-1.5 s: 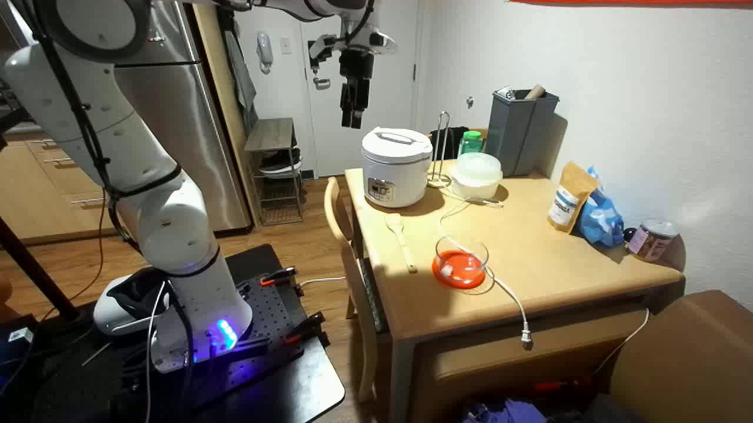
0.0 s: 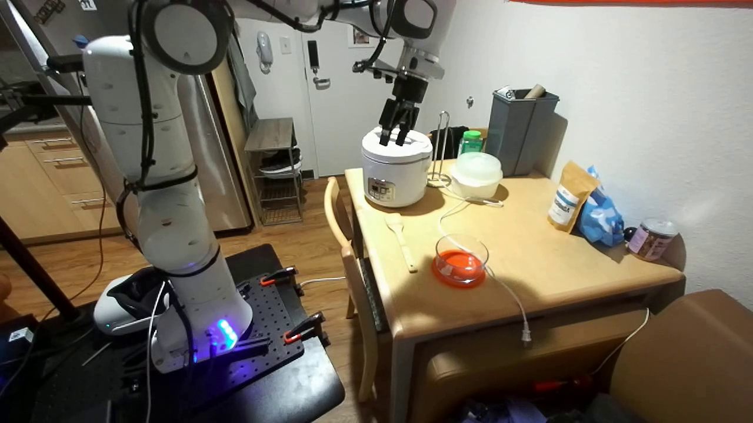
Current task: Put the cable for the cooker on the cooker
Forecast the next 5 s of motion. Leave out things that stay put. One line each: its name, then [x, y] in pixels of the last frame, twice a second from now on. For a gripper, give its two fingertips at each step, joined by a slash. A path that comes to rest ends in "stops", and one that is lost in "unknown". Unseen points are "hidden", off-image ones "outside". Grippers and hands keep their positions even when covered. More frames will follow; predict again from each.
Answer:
gripper: [385, 146]/[399, 146] [385, 143]/[400, 141] [386, 148]/[406, 149] [403, 158]/[427, 162] [423, 186]/[450, 193] [428, 206]/[457, 213] [428, 206]/[455, 213] [459, 224]/[489, 227] [486, 246]/[517, 246] [502, 263]/[537, 266] [497, 279]/[532, 282]

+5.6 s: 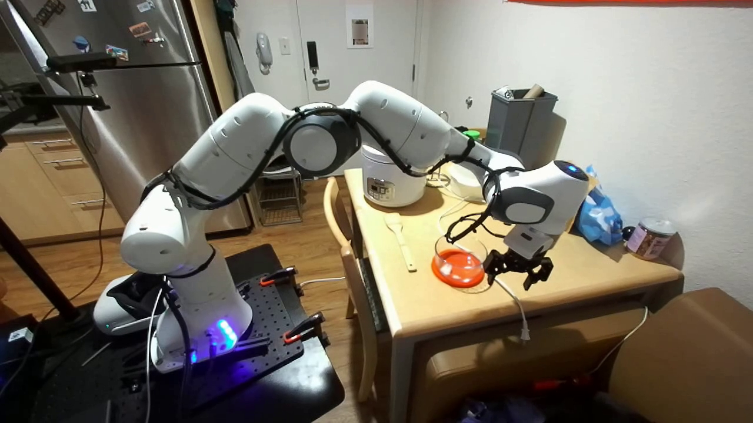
white power cable: [473, 251] [473, 251] [473, 251] [473, 251] [473, 251] [472, 251] [475, 248] [482, 232] [489, 217] [486, 208] [477, 202]
gripper: [491, 283]/[524, 287] [487, 287]/[518, 291] [494, 296]/[526, 299] [503, 298]/[524, 300] [505, 300]/[519, 301] [512, 302]/[514, 302] [522, 296]/[524, 296] [540, 264]/[543, 264] [542, 231]/[545, 231] [533, 212]/[536, 211] [513, 195]/[515, 194]

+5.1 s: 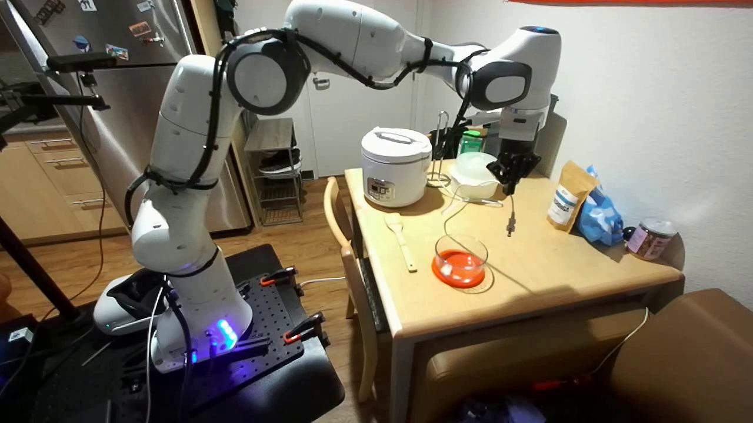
white power cable: [475, 201] [469, 202] [466, 200] [458, 193] [449, 189] [441, 185] [439, 183] [433, 176] [425, 165] [420, 159] [419, 158]
gripper: [508, 194]/[510, 193] [487, 192]/[489, 191] [484, 190]/[486, 189] [462, 156]/[464, 155] [437, 142]/[439, 141] [430, 140]/[431, 139] [428, 138]/[429, 137] [403, 114]/[404, 113] [387, 88]/[387, 87] [374, 71]/[374, 70] [374, 68]/[373, 67]

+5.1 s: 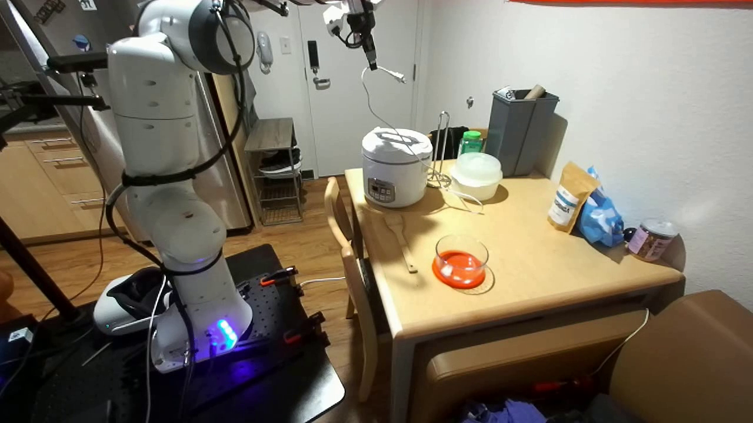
white power cable: [419, 157] [401, 156] [376, 143] [360, 130] [356, 123] [360, 128] [368, 148] [379, 163] [389, 172] [394, 176] [396, 179]
gripper: [374, 69]/[373, 68] [349, 73]/[349, 73] [312, 51]/[311, 51] [296, 36]/[295, 36] [296, 24]/[295, 24] [300, 29]/[299, 29] [328, 51]/[327, 51] [346, 72]/[346, 71] [357, 87]/[356, 87] [357, 103]/[356, 103] [352, 116]/[351, 115]

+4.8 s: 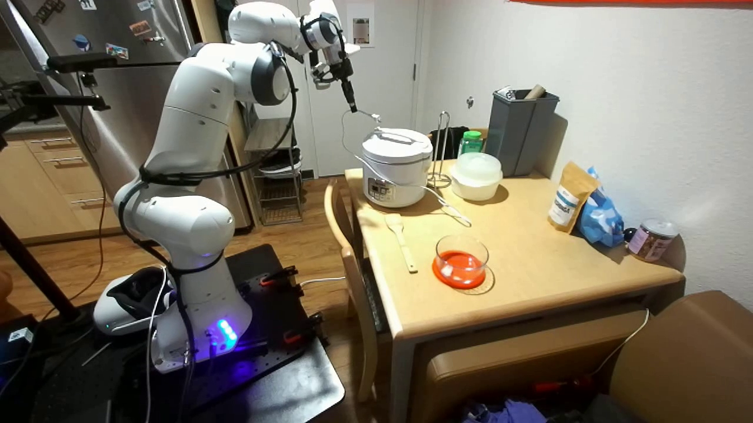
white power cable: [398, 179] [394, 180] [393, 180] [394, 181] [403, 187] [406, 190] [405, 188] [403, 190] [408, 193] [412, 196] [412, 200]
gripper: [354, 111]/[354, 111] [347, 120]/[347, 120] [346, 120]/[346, 120] [346, 121]/[346, 121] [358, 118]/[357, 117] [365, 125]/[364, 124] [356, 119]/[356, 118] [353, 123]/[353, 123] [361, 128]/[362, 127] [364, 129]/[364, 127] [366, 133]/[366, 131]

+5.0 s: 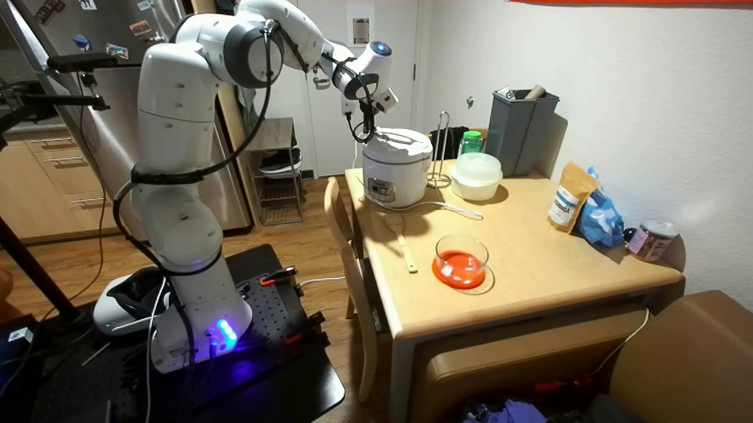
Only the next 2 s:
gripper: [366, 133]/[366, 131] [367, 130]/[367, 128] [368, 130]/[368, 127] [367, 130]/[366, 118] [358, 108]/[357, 94]

